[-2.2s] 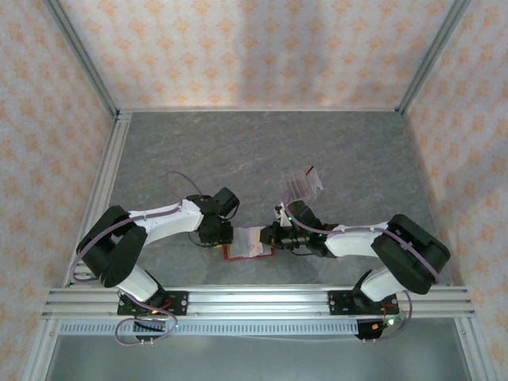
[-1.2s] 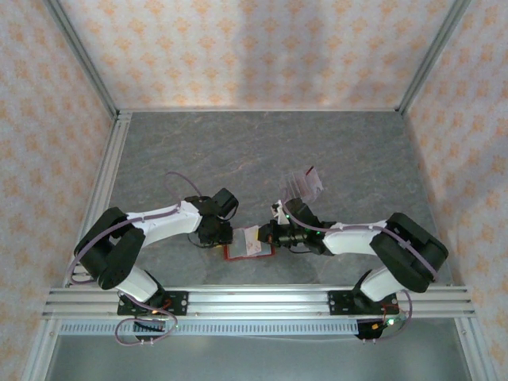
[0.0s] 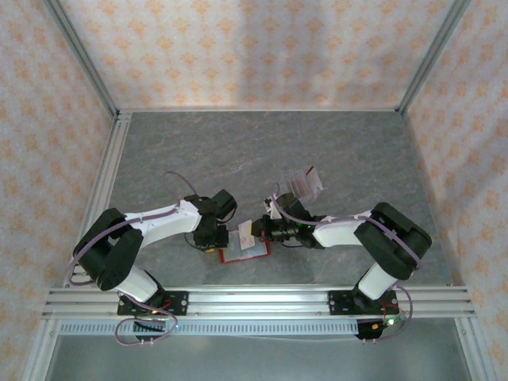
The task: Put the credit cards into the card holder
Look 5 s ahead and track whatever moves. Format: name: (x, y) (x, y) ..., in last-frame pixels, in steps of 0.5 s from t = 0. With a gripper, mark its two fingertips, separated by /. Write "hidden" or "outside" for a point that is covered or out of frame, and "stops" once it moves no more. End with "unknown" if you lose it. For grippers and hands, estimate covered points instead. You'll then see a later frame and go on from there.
white patterned credit card: (246, 235) (244, 233) (244, 235) (245, 241) (245, 244) (241, 244) (238, 245) stops
robot's right gripper: (250, 231)/(250, 231) (247, 229)/(247, 229) (246, 230)/(246, 230) (249, 237)/(249, 237) (249, 241)/(249, 241) (245, 242)/(246, 242) (240, 241)/(240, 241) (239, 241)/(239, 241) (236, 242)/(238, 242) (235, 240)/(241, 241) (240, 238)/(244, 239)

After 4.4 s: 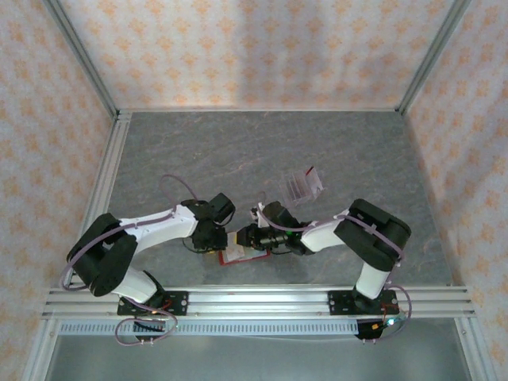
red card holder with clear sleeves: (244, 245) (244, 245) (244, 245) (244, 245) (244, 245) (244, 245) (244, 245) (252, 242) (264, 237) stops
white patterned credit card: (234, 246) (234, 246) (234, 246) (234, 246) (234, 246) (234, 246) (234, 246) (241, 242) (253, 235) stops
robot's left gripper: (214, 249)/(220, 248) (211, 248)/(217, 247) (213, 249)/(217, 248) (214, 250)/(217, 249) (214, 250)/(218, 249) (214, 250)/(218, 249) (214, 250)/(218, 249) (229, 240)/(232, 240) (239, 229)/(242, 228) (242, 231)/(245, 230) (244, 231)/(247, 231)
robot's right gripper: (235, 240)/(240, 242) (238, 239)/(245, 239) (243, 238)/(243, 238) (242, 241)/(242, 241) (245, 243)/(245, 243) (240, 244)/(240, 244) (242, 243)/(242, 243) (258, 232)/(259, 232) (265, 224)/(268, 224) (271, 225)/(278, 225) (275, 228)/(283, 227)

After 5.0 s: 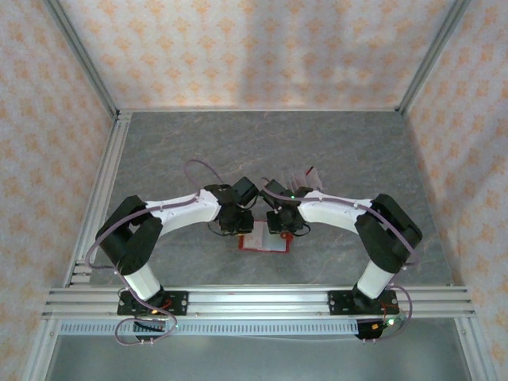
robot's left gripper: (244, 231)/(247, 231) (242, 237)/(245, 237) (242, 237)/(245, 237) (243, 238)/(246, 237) (244, 238)/(247, 238) (232, 231)/(235, 230) (215, 231)/(221, 229) (218, 232)/(227, 229) (226, 229)/(235, 226) stops
robot's right gripper: (275, 228)/(283, 227) (277, 229)/(281, 228) (278, 228)/(278, 228) (271, 225)/(271, 225) (265, 228)/(267, 228) (251, 225)/(257, 225) (230, 209)/(240, 210) (267, 191)/(276, 192) (289, 174)/(299, 173) (294, 180)/(299, 179) (295, 181)/(299, 180)

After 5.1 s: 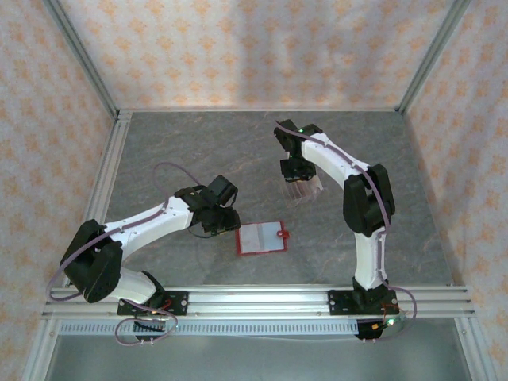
red credit card: (305, 183) (305, 183) (305, 183) (302, 185) (286, 204) (273, 219) (267, 221) (266, 222) (265, 223) (263, 223) (261, 226)
robot's left gripper: (226, 229)/(236, 226) (226, 229)/(236, 226) (226, 229)/(236, 226) (229, 235)/(242, 233) (235, 235)/(248, 234) stops
robot's right gripper: (295, 181)/(299, 180) (294, 186)/(298, 185) (299, 183)/(299, 183) (303, 173)/(303, 173) (287, 208)/(288, 208) (275, 221)/(275, 221) (270, 223)/(270, 223) (267, 224)/(267, 224) stops

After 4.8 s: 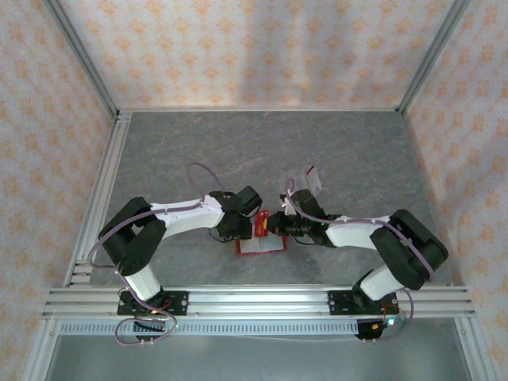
red credit card: (261, 224) (260, 229) (260, 236) (256, 237) (253, 239) (252, 239) (252, 239) (252, 237) (248, 237) stops
robot's left gripper: (236, 237)/(245, 236) (236, 237)/(245, 236) (236, 237)/(245, 236) (236, 237)/(245, 236) (233, 238)/(243, 237) (234, 232)/(234, 232) (236, 237)/(236, 237) stops
robot's right gripper: (265, 225)/(265, 225) (265, 231)/(266, 231) (266, 239)/(266, 239) (262, 239)/(262, 239) (259, 239)/(259, 239) (259, 239)/(259, 239) (259, 238)/(259, 238) (259, 236)/(259, 236) (254, 237)/(254, 237) (250, 237)/(253, 238) (252, 236)/(259, 237)

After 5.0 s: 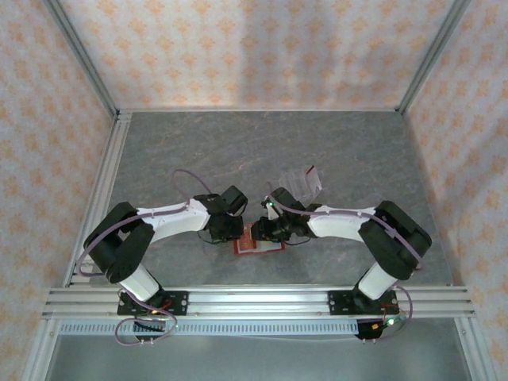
robot's left gripper: (236, 238)/(236, 238) (236, 238)/(236, 238) (236, 238)/(236, 238) (236, 238)/(236, 238) (236, 238)/(236, 238) (236, 238)/(236, 238) (236, 238)/(236, 238) (236, 238)/(236, 238) (237, 239)/(237, 239) (233, 242)/(233, 242) (224, 239)/(224, 239)
robot's right gripper: (252, 236)/(259, 237) (255, 220)/(263, 219) (266, 228)/(274, 226) (267, 229)/(272, 227) (269, 228)/(269, 228) (265, 228)/(265, 228) (257, 230)/(257, 230) (249, 232)/(249, 232) (248, 234)/(248, 234) (241, 233)/(245, 233) (233, 233)/(239, 233)

